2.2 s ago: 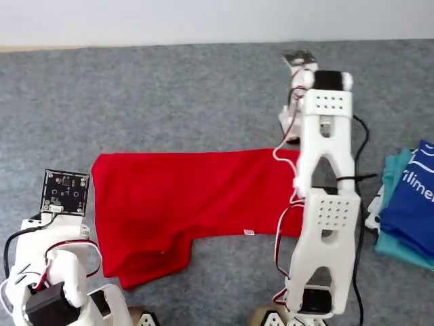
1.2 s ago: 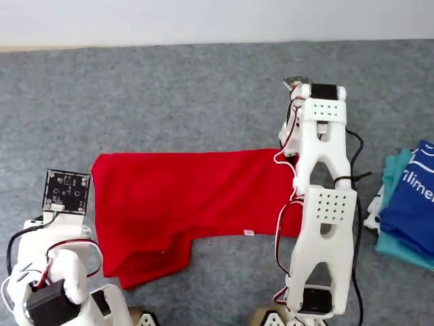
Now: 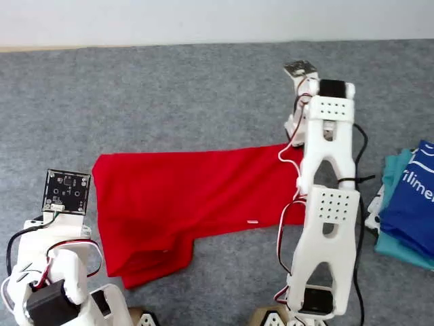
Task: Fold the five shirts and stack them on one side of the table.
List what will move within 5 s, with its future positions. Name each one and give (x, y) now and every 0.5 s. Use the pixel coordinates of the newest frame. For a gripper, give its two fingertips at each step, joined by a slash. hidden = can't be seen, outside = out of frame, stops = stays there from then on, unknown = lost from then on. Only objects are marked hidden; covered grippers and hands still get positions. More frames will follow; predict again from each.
left gripper: (77, 257)/(64, 257) (73, 258)/(61, 258) (42, 267)/(31, 270) (31, 275)/(20, 280) (31, 275)/(20, 280) (24, 285)/(15, 291) (19, 292)/(12, 300) (19, 292)/(12, 300) (20, 292)/(12, 300) (20, 291)/(13, 299) (22, 288)/(14, 296)
right gripper: (300, 145)/(307, 144) (315, 134)/(328, 136) (279, 155)/(294, 149) (226, 220)/(235, 207) (202, 248)/(203, 233) (190, 258)/(189, 242) (184, 263)/(183, 244) (175, 265)/(174, 246) (164, 267)/(162, 252) (162, 265)/(160, 256) (164, 246)/(164, 238)

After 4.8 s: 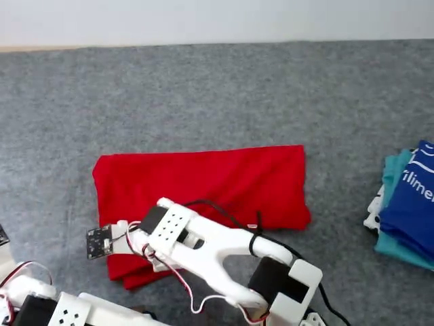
right gripper: (165, 261)/(163, 254) (163, 222)/(164, 215) (170, 214)/(172, 205) (177, 205)/(181, 195) (168, 220)/(170, 209) (155, 239)/(155, 228) (147, 237)/(147, 227) (146, 219)/(147, 211) (150, 208)/(151, 200) (158, 206)/(160, 198) (146, 244)/(146, 236)

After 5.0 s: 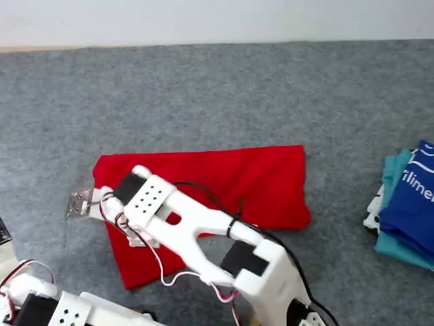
left gripper: (24, 287)/(16, 295) (24, 287)/(16, 295) (25, 287)/(17, 295) (25, 287)/(17, 295) (26, 284)/(18, 292) (40, 267)/(29, 270) (89, 237)/(79, 230) (143, 249)/(140, 228) (149, 259)/(146, 233) (149, 276)/(148, 248) (151, 259)/(150, 243)
right gripper: (146, 244)/(146, 236) (140, 214)/(141, 207) (130, 195)/(133, 188) (123, 206)/(125, 198) (124, 204)/(125, 197) (163, 179)/(167, 172) (286, 152)/(294, 149) (409, 191)/(417, 196) outside outside outside

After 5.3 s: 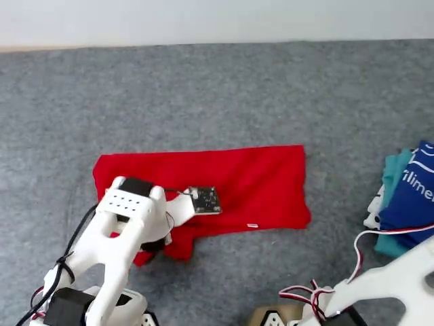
red shirt: (196, 196) (198, 193) (201, 190) stops
left gripper: (152, 249)/(151, 240) (151, 227)/(149, 219) (150, 206)/(147, 198) (149, 190)/(145, 181) (147, 195)/(140, 178) (144, 196)/(136, 177) (140, 194)/(132, 177) (93, 195)/(85, 186) (46, 196)/(39, 195) (8, 197)/(1, 202) outside
right gripper: outside outside outside outside outside outside outside outside outside (304, 178)/(322, 175) (292, 182)/(311, 179)

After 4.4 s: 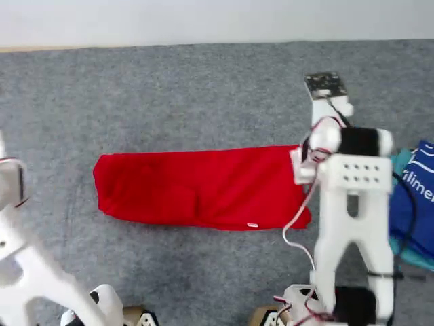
red shirt: (203, 188) (203, 188) (203, 188) (214, 187) (240, 185) (256, 185) (235, 184) (213, 183) (203, 183) stops
left gripper: (8, 197)/(1, 202) outside outside outside outside outside outside outside outside (7, 241)/(1, 248) (7, 241)/(1, 248)
right gripper: (306, 177)/(324, 175) (295, 181)/(313, 178) (283, 186)/(302, 181) (289, 185)/(306, 182) (318, 178)/(330, 177) (323, 166)/(331, 166) (263, 169)/(270, 166) (203, 171)/(209, 166) (168, 177)/(174, 171) (166, 177)/(173, 169) (196, 162)/(205, 150)

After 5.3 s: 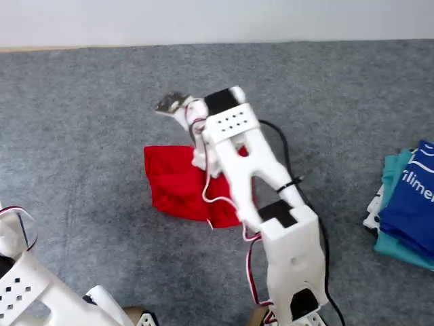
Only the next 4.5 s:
right gripper: (209, 176)/(218, 166) (163, 200)/(169, 192) (206, 180)/(214, 173) (203, 185)/(211, 178) (186, 196)/(192, 189) (153, 212)/(157, 205) (164, 198)/(170, 189) (189, 177)/(200, 168) (221, 163)/(238, 154) (228, 173)/(245, 164)

